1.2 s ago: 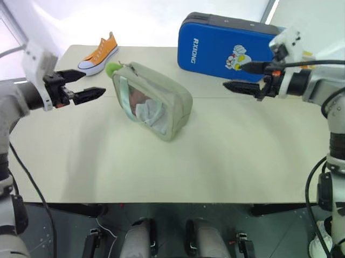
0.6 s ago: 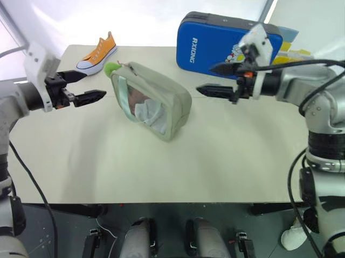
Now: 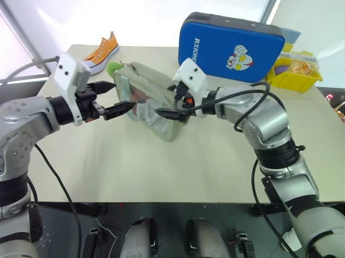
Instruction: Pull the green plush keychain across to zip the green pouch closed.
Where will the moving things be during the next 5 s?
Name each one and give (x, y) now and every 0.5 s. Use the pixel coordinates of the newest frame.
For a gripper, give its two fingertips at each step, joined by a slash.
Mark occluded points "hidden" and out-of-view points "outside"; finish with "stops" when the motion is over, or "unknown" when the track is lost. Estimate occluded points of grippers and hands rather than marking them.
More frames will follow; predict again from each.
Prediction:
green zippered pouch: (153, 101) (162, 105) (168, 107) (169, 108) (169, 108) (167, 108) (165, 109) (164, 108) (163, 108) (165, 107) (166, 108)
green plush keychain: (114, 69) (118, 83) (121, 91) (122, 92) (122, 92) (121, 91) (131, 88) (153, 83) (154, 81) (155, 80) (157, 82)
left gripper: (116, 85)/(136, 103) (115, 82)/(135, 100) (114, 82)/(134, 99) (113, 84)/(133, 99) (114, 86)/(130, 98) (118, 90)/(125, 96) (130, 91)/(132, 93) (142, 85)/(149, 95) (125, 82)/(139, 100) (124, 92)/(134, 99) (129, 99)/(132, 102)
right gripper: (167, 89)/(154, 111) (184, 97)/(180, 107) (198, 86)/(194, 100) (197, 89)/(192, 105) (196, 101)/(189, 112) (194, 103)/(187, 112) (192, 104)/(185, 112) (189, 104)/(182, 111) (189, 102)/(182, 109) (189, 97)/(184, 106) (190, 73)/(186, 90)

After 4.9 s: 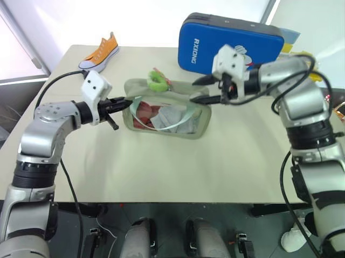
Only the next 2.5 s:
green plush keychain: (158, 82) (159, 82) (162, 82) (182, 95) (203, 109) (219, 118)
right gripper: (191, 84)/(189, 100) (176, 70)/(172, 83) (161, 75)/(158, 80) (182, 90)/(180, 95) (202, 106)/(201, 109) (222, 111)/(218, 120)

